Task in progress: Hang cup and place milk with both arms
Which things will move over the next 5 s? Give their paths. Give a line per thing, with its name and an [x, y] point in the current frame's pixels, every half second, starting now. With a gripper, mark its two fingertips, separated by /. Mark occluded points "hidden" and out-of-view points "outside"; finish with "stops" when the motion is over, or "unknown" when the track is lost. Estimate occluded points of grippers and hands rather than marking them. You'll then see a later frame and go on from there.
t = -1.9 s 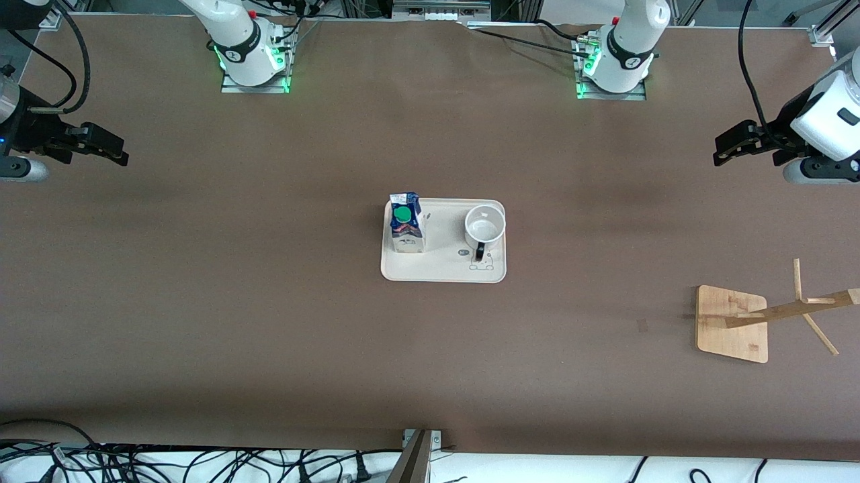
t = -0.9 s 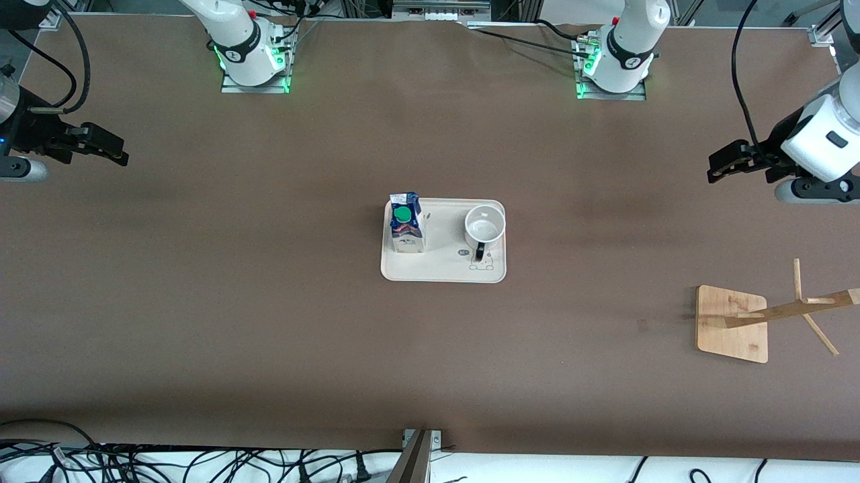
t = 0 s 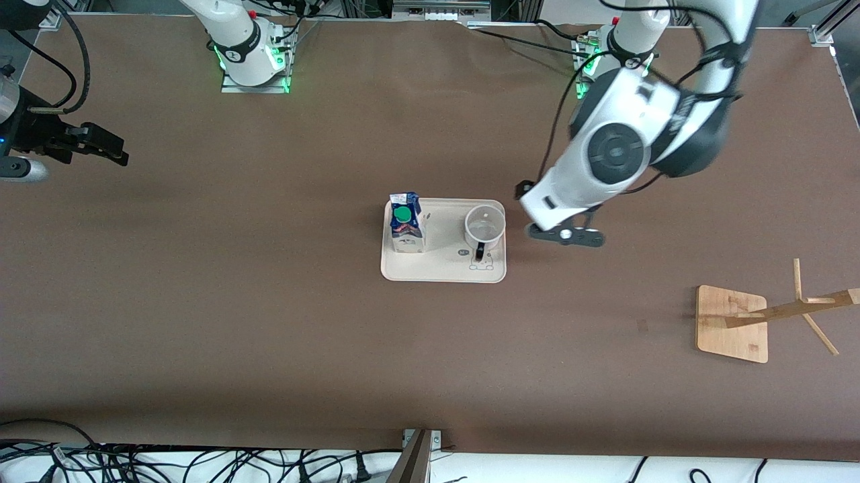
white smiley cup with black handle: [484, 228] [484, 228] [484, 228] [484, 228] [484, 228] [484, 228] [484, 228] [491, 230] [501, 232] [576, 215] [665, 239]
robot's left gripper: [527, 200]/[570, 206] [477, 217]/[515, 223] [456, 218]/[493, 222] [447, 218]/[483, 221] [445, 215]/[481, 219] [447, 220]/[483, 224] [450, 224]/[480, 227] [464, 226]/[469, 226] [477, 231]/[479, 231] [541, 208]/[544, 208] [647, 221]/[650, 222]
robot's right gripper: [72, 159]/[124, 161] [72, 159]/[124, 161] [72, 159]/[124, 161] [72, 159]/[124, 161] [72, 159]/[124, 161] [72, 159]/[124, 161] [72, 159]/[124, 161] [72, 159]/[124, 161] [72, 159]/[124, 161] [72, 159]/[124, 161] [95, 158]/[147, 157]

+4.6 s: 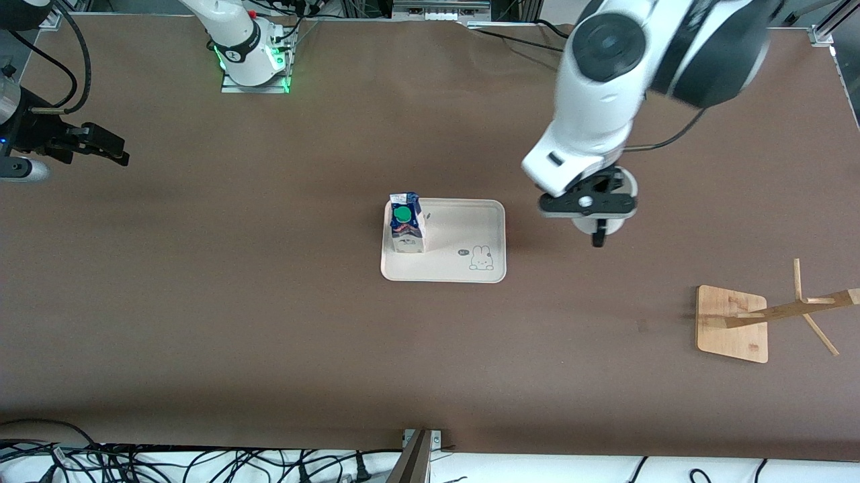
blue and white milk carton: [406, 223] [406, 223] [406, 223] [406, 223] [406, 223] [406, 223] [406, 223] [378, 225] [330, 229] [283, 233] [226, 231]
white smiley cup with black handle: [601, 209] [691, 251] [712, 305] [742, 280] [756, 277] [760, 279] [763, 282] [769, 284] [777, 287] [784, 289] [798, 326]
robot's left gripper: [572, 202]/[574, 202] [665, 237]/[668, 238] [682, 292]/[685, 292] [712, 274]/[714, 274] [729, 270]/[731, 270] [739, 271]/[741, 270] [738, 274]/[740, 274] [752, 280]/[754, 280] [753, 281]/[755, 281] [768, 278]/[770, 278] [758, 273]/[781, 276]
robot's right gripper: [73, 159]/[125, 161] [114, 157]/[166, 153] [213, 156]/[260, 141] [254, 189]/[296, 174] [330, 201]/[372, 197] [374, 201]/[414, 202] [383, 218]/[421, 219] [394, 221]/[413, 221] [376, 207]/[397, 206] [278, 225]/[300, 225] [201, 233]/[221, 229]

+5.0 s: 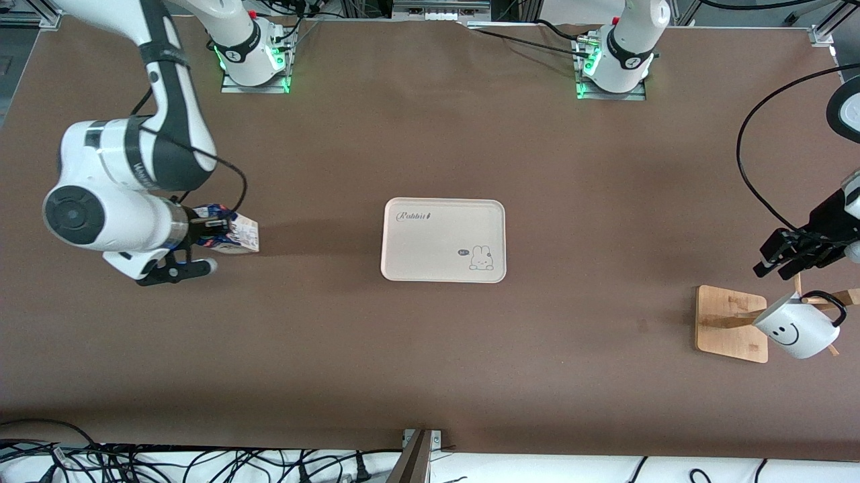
blue and white milk carton: [226, 231] [217, 222] [217, 213] [220, 205] stops
white smiley cup with black handle: [798, 326] [792, 319] [788, 309] stops
robot's left gripper: [758, 273]/[781, 276] [746, 236]/[787, 247] [738, 199]/[786, 212] [693, 166]/[741, 178] [711, 163]/[764, 174] [710, 156]/[764, 167] [691, 148]/[748, 163] [707, 130]/[762, 140] [727, 133]/[776, 142] [732, 138]/[781, 152] [744, 154]/[796, 167]
robot's right gripper: [201, 233]/[221, 229] [187, 224]/[205, 221] [191, 217]/[210, 214] [184, 210]/[219, 204] [177, 209]/[214, 202] [114, 178]/[160, 168] [57, 168]/[110, 161] [54, 154]/[107, 148] [46, 146]/[101, 141] stops

